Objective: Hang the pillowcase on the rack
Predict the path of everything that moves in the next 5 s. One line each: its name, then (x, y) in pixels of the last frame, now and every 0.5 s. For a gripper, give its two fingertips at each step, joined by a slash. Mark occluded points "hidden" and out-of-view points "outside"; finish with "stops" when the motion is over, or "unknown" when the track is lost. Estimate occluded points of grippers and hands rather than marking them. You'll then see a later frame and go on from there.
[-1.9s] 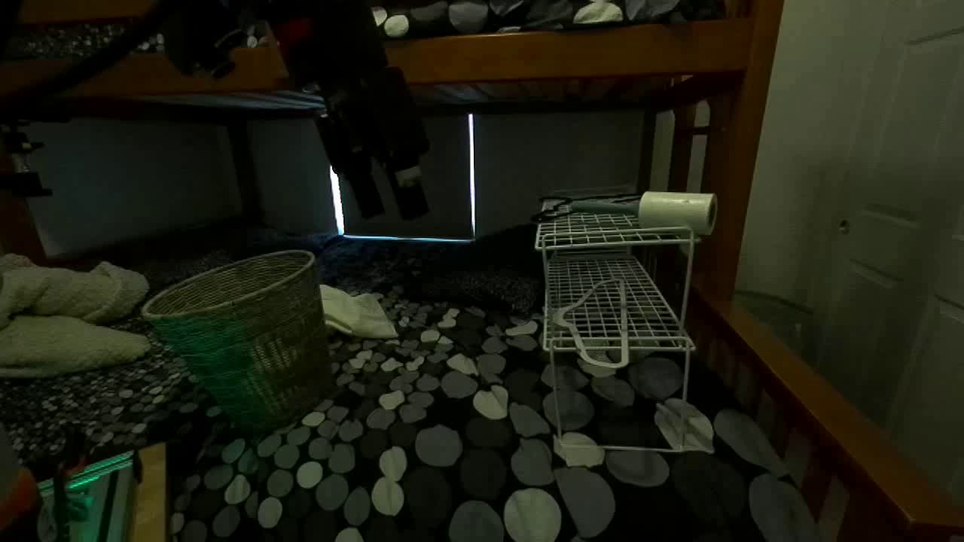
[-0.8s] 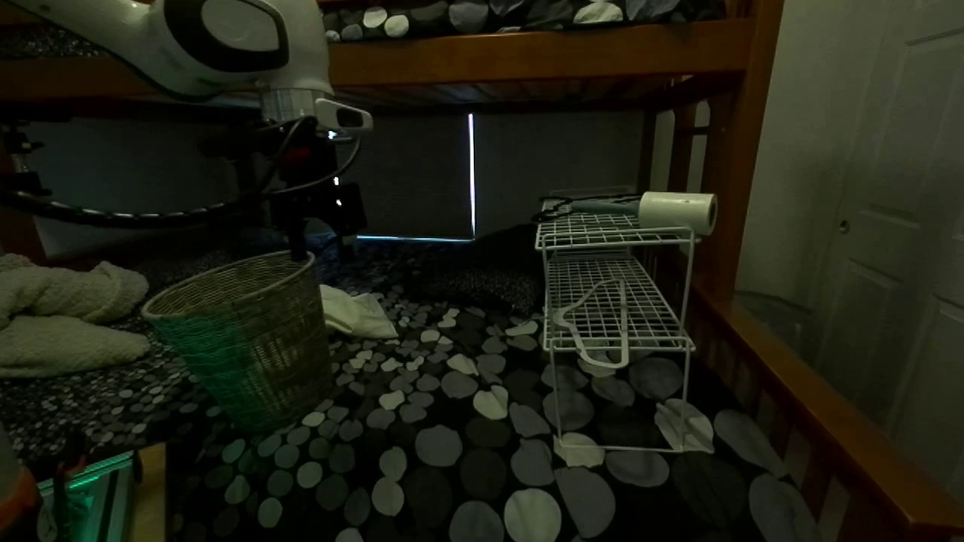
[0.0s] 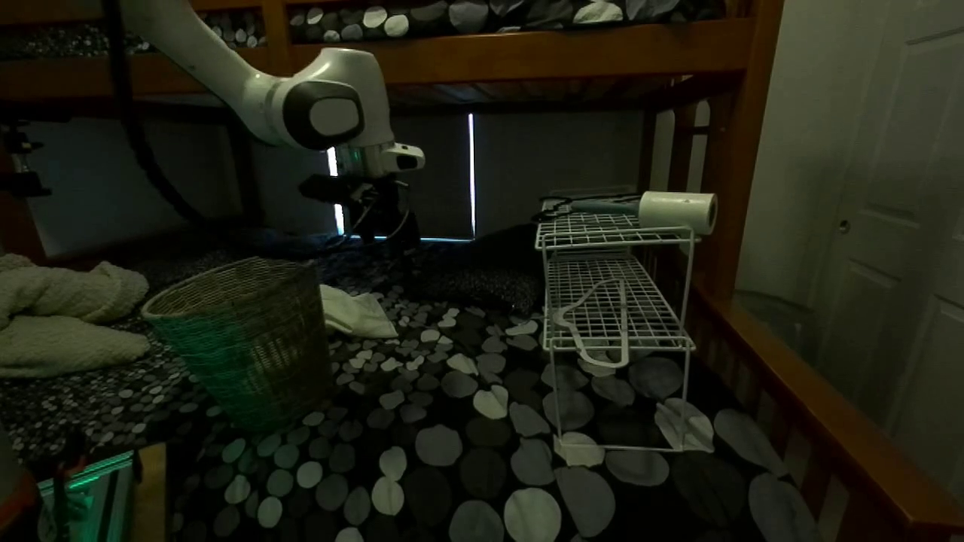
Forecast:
white pillowcase: (346, 313) (346, 313) (346, 313) (346, 313) (346, 313) (346, 313) (347, 313) (351, 312) (365, 298) (378, 294) (380, 295)
gripper: (407, 265)/(375, 255) (401, 290)/(370, 280) (408, 289)/(382, 277) (388, 301)/(366, 288) (384, 313)/(363, 299) (371, 319)/(351, 301) (362, 323)/(353, 315) (369, 311)/(368, 311) (409, 255)/(408, 254) (437, 234)/(436, 233) (433, 238)/(432, 237)

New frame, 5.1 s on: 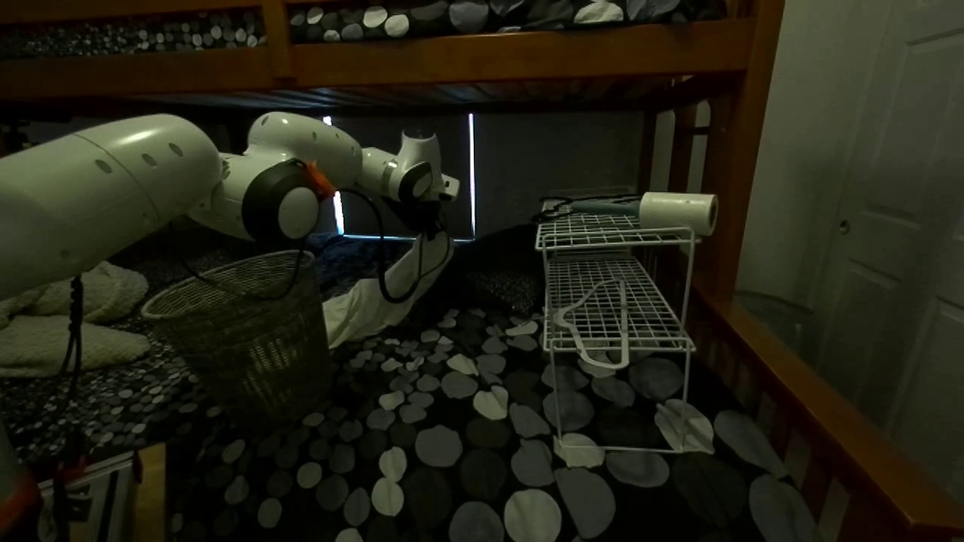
white pillowcase: (380, 295) (388, 298) (390, 299) (397, 300) (399, 299) (407, 298) (424, 299) (460, 284) (482, 256) (479, 225) (477, 194)
gripper: (433, 238)/(432, 237) (438, 243)/(437, 242) (440, 246)/(439, 246) (449, 244)/(449, 244) (448, 231)/(448, 230) (425, 239)/(425, 238) (449, 237)/(450, 236) (484, 171)/(485, 170) (480, 133)/(481, 133) (481, 71)/(482, 71) (483, 54)/(483, 54)

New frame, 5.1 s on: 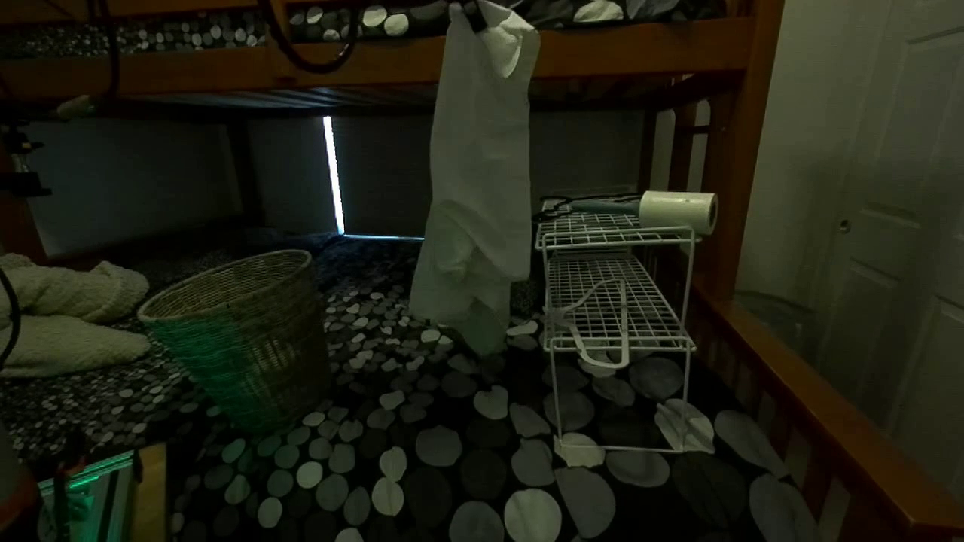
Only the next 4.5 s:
white pillowcase: (476, 185) (529, 159) (538, 169) (533, 201) (529, 233) (526, 212) (548, 158) (596, 121) (639, 142) (609, 235)
gripper: (484, 30)/(485, 30) outside outside (551, 42)/(551, 42) (546, 75)/(545, 75) (549, 69)/(548, 68) (592, 20)/(591, 19) outside (733, 25)/(732, 24) (709, 73)/(693, 65)

